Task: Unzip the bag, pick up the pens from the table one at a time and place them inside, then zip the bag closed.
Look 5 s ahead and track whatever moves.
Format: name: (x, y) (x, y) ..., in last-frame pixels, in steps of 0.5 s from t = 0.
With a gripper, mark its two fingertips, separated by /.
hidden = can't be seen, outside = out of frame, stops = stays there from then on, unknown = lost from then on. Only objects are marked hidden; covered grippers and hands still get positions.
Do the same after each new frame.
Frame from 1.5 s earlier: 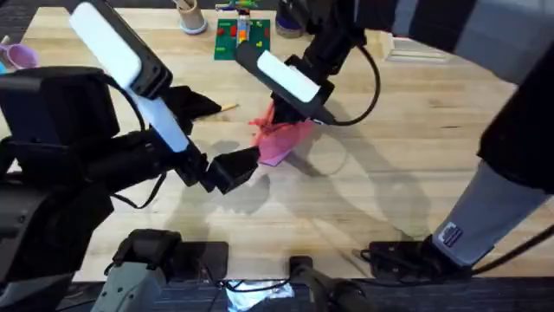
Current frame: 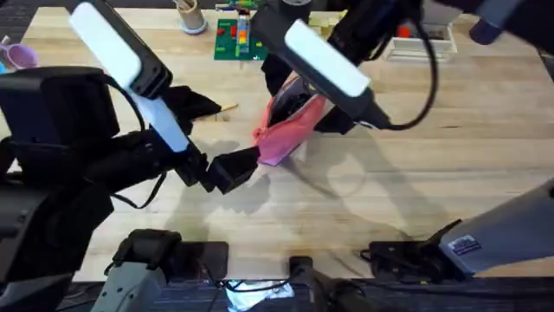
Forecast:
robot's left gripper: (221, 109)/(255, 145) (221, 109)/(255, 145) (217, 108)/(252, 143) (194, 105)/(233, 135) (195, 96)/(234, 126) (195, 90)/(231, 113) (191, 91)/(224, 113) (194, 84)/(225, 108) (206, 99)/(228, 127) (209, 102)/(228, 130) (211, 104)/(229, 130)
robot's right gripper: (313, 129)/(274, 98) (319, 123)/(288, 72) (320, 106)/(329, 58) (324, 91)/(347, 58) (327, 94)/(352, 62) (330, 96)/(355, 64) stops

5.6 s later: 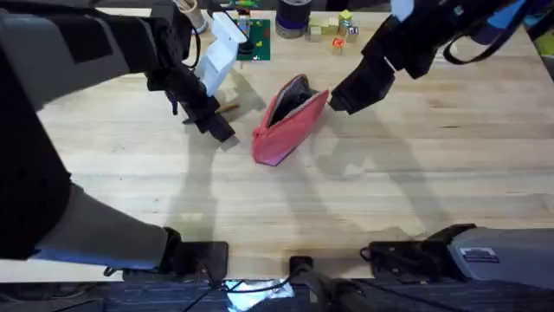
tan pen with black tip: (210, 114) (215, 121) (218, 126) (217, 126) (219, 114) (243, 89) (278, 76) (298, 85) (295, 101) (289, 106) (284, 108)
robot's left gripper: (212, 107)/(230, 132) (221, 116)/(228, 125) (228, 122)/(228, 122) (227, 122)/(227, 122) (224, 115)/(224, 115) (249, 78)/(249, 78) (295, 61)/(295, 61) (308, 78)/(308, 78) (306, 90)/(306, 90) (287, 108)/(287, 108) (278, 100)/(299, 111)
robot's right gripper: (331, 100)/(356, 68) (331, 100)/(356, 68) (331, 100)/(356, 68) (331, 100)/(356, 68) (346, 94)/(374, 53) (368, 89)/(402, 41) (370, 88)/(404, 40) stops

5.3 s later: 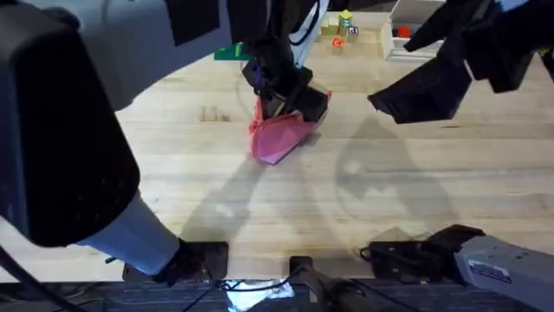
robot's left gripper: (274, 98)/(307, 115) (277, 88)/(310, 109) (262, 89)/(293, 121) (217, 85)/(249, 119) (199, 99)/(219, 139) (196, 101)/(208, 142) (197, 101)/(207, 139) (199, 99)/(209, 136) stops
robot's right gripper: (371, 92)/(405, 44) (371, 92)/(405, 44) (371, 92)/(405, 44) (371, 92)/(405, 44) (371, 91)/(405, 43) (371, 91)/(405, 43) (369, 86)/(404, 37) (356, 77)/(391, 27) (291, 107)/(312, 57) (253, 116)/(270, 67) (254, 118)/(271, 70)

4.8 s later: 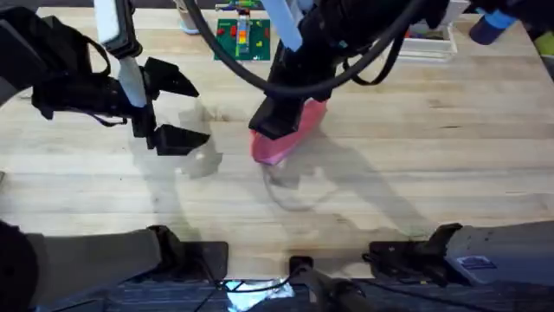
robot's right gripper: (253, 117)/(271, 68) (250, 128)/(265, 86) (238, 129)/(253, 92) (242, 137)/(256, 103) (247, 141)/(258, 114) (250, 137)/(254, 126) (252, 131)/(252, 131) (250, 123)/(250, 123) (252, 120)/(252, 119) (244, 106)/(244, 106) (249, 101)/(250, 101)

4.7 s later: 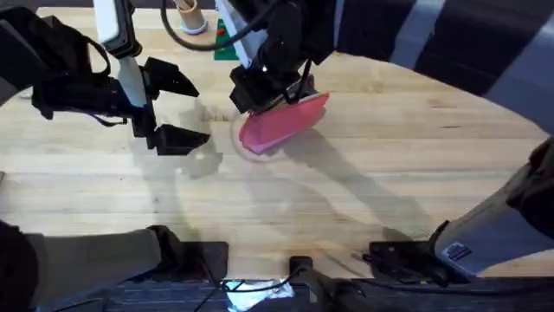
robot's left gripper: (199, 95)/(209, 133) (201, 99)/(210, 137) (207, 95)/(218, 132) (226, 102)/(235, 137) (252, 117)/(255, 142) (254, 125)/(254, 125) stops
robot's right gripper: (247, 104)/(247, 103) (250, 101)/(250, 101) (250, 101)/(250, 101) (250, 101)/(250, 101) (250, 101)/(250, 101) (250, 101)/(250, 101) (267, 85)/(268, 85) (290, 71)/(291, 71) (255, 89)/(272, 77) (254, 98)/(276, 71) (259, 100)/(276, 60)

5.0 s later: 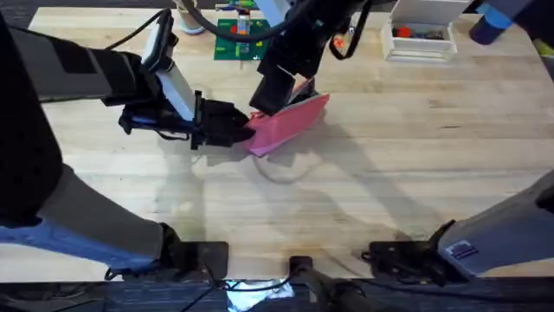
robot's left gripper: (254, 128)/(254, 128) (254, 128)/(254, 128) (254, 128)/(254, 128) (254, 128)/(254, 128) (254, 128)/(254, 128) (254, 128)/(254, 128) (254, 128)/(254, 128) (254, 127)/(254, 127) (257, 119)/(257, 119) (258, 116)/(258, 116) (255, 125)/(255, 125)
robot's right gripper: (259, 100)/(276, 60) (260, 100)/(278, 59) (255, 104)/(273, 66) (247, 121)/(263, 89) (246, 128)/(262, 103) (245, 119)/(251, 109) (251, 117)/(251, 117) (253, 114)/(253, 114) (263, 101)/(263, 101) (268, 95)/(268, 95) (316, 71)/(316, 71)

